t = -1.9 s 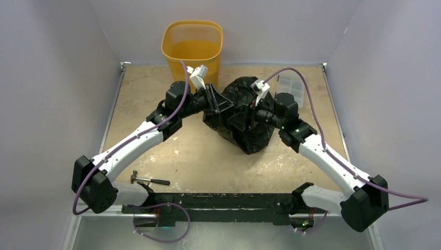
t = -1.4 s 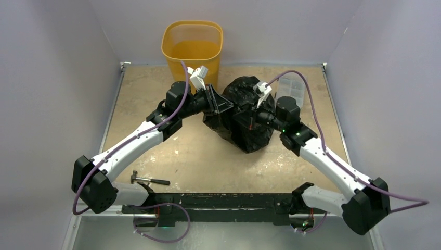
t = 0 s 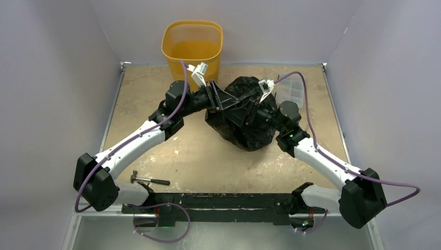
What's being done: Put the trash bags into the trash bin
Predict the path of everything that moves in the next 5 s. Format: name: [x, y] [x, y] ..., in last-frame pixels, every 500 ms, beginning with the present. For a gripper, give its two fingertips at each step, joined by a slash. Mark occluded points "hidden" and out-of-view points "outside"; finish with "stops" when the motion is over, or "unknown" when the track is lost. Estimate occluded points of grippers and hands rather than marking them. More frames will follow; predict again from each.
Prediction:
black trash bag: [243, 114] [244, 114] [248, 113] [251, 102] [256, 102] [263, 112] [272, 109] stops
yellow trash bin: [193, 60] [193, 60] [193, 60] [193, 60] [193, 60] [193, 60] [191, 60] [184, 62] [179, 66] [189, 79] [201, 91]
robot's left gripper: [235, 101]/[239, 100] [238, 100]/[243, 99] [230, 103]/[238, 103] [207, 96]/[218, 96] [187, 94]/[203, 92] [183, 67]/[204, 67] [202, 50]/[221, 56] [206, 56]/[216, 61] [210, 61]/[211, 62] [212, 74]/[213, 75] [226, 95]/[227, 96]
robot's right gripper: [223, 112]/[229, 106] [223, 109]/[227, 106] [233, 107]/[233, 107] [233, 80]/[233, 80] [260, 66]/[260, 66] [266, 68]/[266, 68] [267, 71]/[267, 71] [258, 83]/[258, 83] [257, 83]/[257, 83] [258, 81]/[258, 81] [267, 74]/[267, 74]

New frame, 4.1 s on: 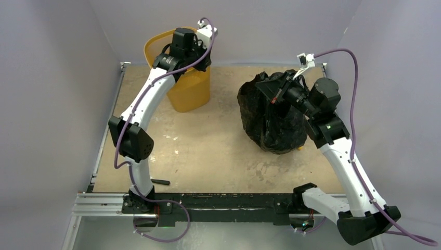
black trash bag: [274, 111] [274, 110] [272, 111] [263, 117] [262, 119] [270, 121] [279, 123] [283, 121] [287, 120] [293, 120] [299, 111]
yellow trash bin: [180, 70] [191, 81] [204, 93] [203, 98] [203, 101] stops
robot's left gripper: [210, 62]/[211, 63] [213, 77]/[214, 78] [228, 98]/[229, 99] [224, 106]/[225, 108] [222, 108]/[225, 112] [230, 99]/[237, 108] [255, 122]/[265, 137] [256, 119]/[268, 136] [252, 132]/[265, 147] [274, 137]/[280, 144] [282, 130]/[282, 131]
robot's right gripper: [257, 83]/[257, 83] [259, 81]/[259, 81] [268, 74]/[268, 74] [269, 75]/[269, 75] [271, 75]/[271, 75] [287, 79]/[287, 79] [309, 83]/[310, 83] [318, 82]/[318, 82] [318, 80]/[319, 80] [312, 80]/[312, 80] [309, 73]/[310, 74]

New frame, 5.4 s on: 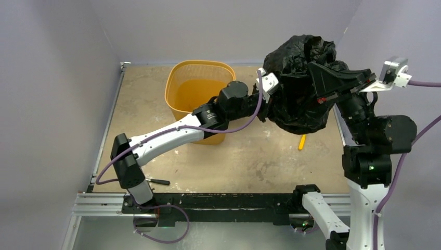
black trash bag: [302, 84] [285, 60] [258, 54] [242, 56] [229, 61] [216, 67] [203, 72] [200, 74] [200, 76] [204, 73] [206, 71]
robot's left gripper: [282, 105]/[283, 105] [262, 78]/[263, 79] [240, 65]/[241, 65] [222, 70]/[223, 71] [190, 71]/[191, 71] [193, 95]/[194, 95] [175, 92]/[183, 92] [148, 91]/[166, 88] [153, 91]/[175, 89] [176, 88]/[197, 94] [193, 89]/[214, 100]
robot's right gripper: [311, 59]/[312, 59] [293, 63]/[294, 63] [284, 55]/[284, 54] [262, 44]/[262, 43] [229, 33]/[229, 33] [209, 37]/[210, 37] [184, 49]/[185, 49] [173, 56]/[173, 55] [176, 64]/[176, 64] [184, 44]/[184, 44] [203, 35]/[204, 35]

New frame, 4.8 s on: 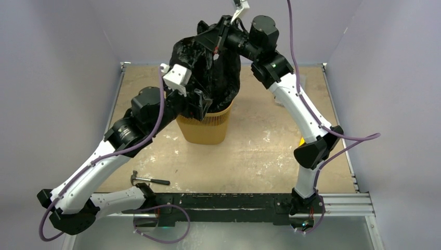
black trash bag: [206, 71] [207, 70] [205, 72] [203, 71] [203, 73] [204, 78] [205, 81] [204, 84] stops
robot's left gripper: [191, 90]/[211, 99] [198, 86]/[213, 92] [187, 81]/[189, 82] [182, 84]/[183, 85] [179, 86]/[181, 86] [189, 99]/[191, 99] [195, 98]/[205, 100] [180, 95]/[197, 98] [161, 89]/[183, 90] [162, 84]/[186, 87] [163, 70]/[189, 74]
robot's right gripper: [195, 37]/[196, 37] [202, 42]/[202, 42] [206, 51]/[214, 43] [230, 63]/[239, 59] [213, 84]/[220, 81] [209, 85]/[219, 81] [224, 80]/[236, 74] [207, 78]/[217, 73] [198, 64]/[211, 60] [196, 63]/[207, 61] [214, 82]/[214, 82]

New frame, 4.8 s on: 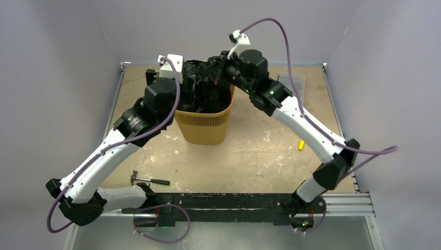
black trash bag: [203, 86] [204, 89] [205, 91] [205, 92] [205, 90] [203, 90] [202, 94] [202, 95] [211, 92] [218, 91] [221, 91]
yellow trash bin: [201, 102] [201, 102] [201, 102] [201, 102] [201, 102] [201, 102] [201, 102] [201, 102] [209, 98] [216, 97] [218, 97]
robot's left gripper: [163, 81]/[188, 85] [186, 55]/[210, 66] [209, 62]/[226, 79] [214, 73]/[223, 85] [200, 68]/[201, 69] [154, 75]/[155, 75] [151, 92]/[153, 92] [150, 107]/[157, 104] [169, 106]/[178, 104] [186, 109]/[192, 110] [183, 109]/[188, 109]
robot's right gripper: [206, 69]/[206, 69] [221, 96]/[221, 96] [226, 105]/[226, 105] [226, 104]/[226, 104] [229, 103]/[229, 103] [240, 97]/[240, 97] [239, 103]/[239, 103] [235, 112]/[237, 111] [233, 108]/[236, 107] [249, 107]/[252, 107] [245, 118]/[247, 117]

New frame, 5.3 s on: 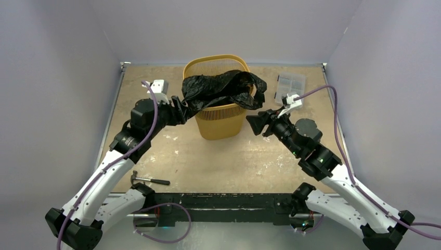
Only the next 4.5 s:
black trash bag: [222, 90] [219, 92] [220, 90] [221, 89] [221, 89] [221, 90] [222, 94] [217, 102] [210, 106] [211, 105]
yellow trash bin: [218, 97] [218, 97] [218, 97] [218, 97] [218, 97] [218, 97] [220, 101] [219, 108] [216, 111] [216, 111]
robot's left gripper: [177, 108]/[189, 108] [158, 100]/[177, 99] [163, 90]/[184, 89] [166, 91]/[188, 93] [169, 91]/[190, 97] [160, 85]/[184, 89] [146, 80]/[171, 80] [153, 80]/[178, 78] [145, 74]/[172, 74] [167, 64]/[190, 77]
robot's right gripper: [247, 116]/[258, 112] [254, 96]/[274, 93] [242, 71]/[264, 71] [239, 59]/[258, 58] [234, 64]/[249, 62] [242, 69]/[249, 68] [250, 74]/[251, 74] [249, 87]/[250, 86] [250, 95]/[255, 94] [248, 90]/[259, 83]

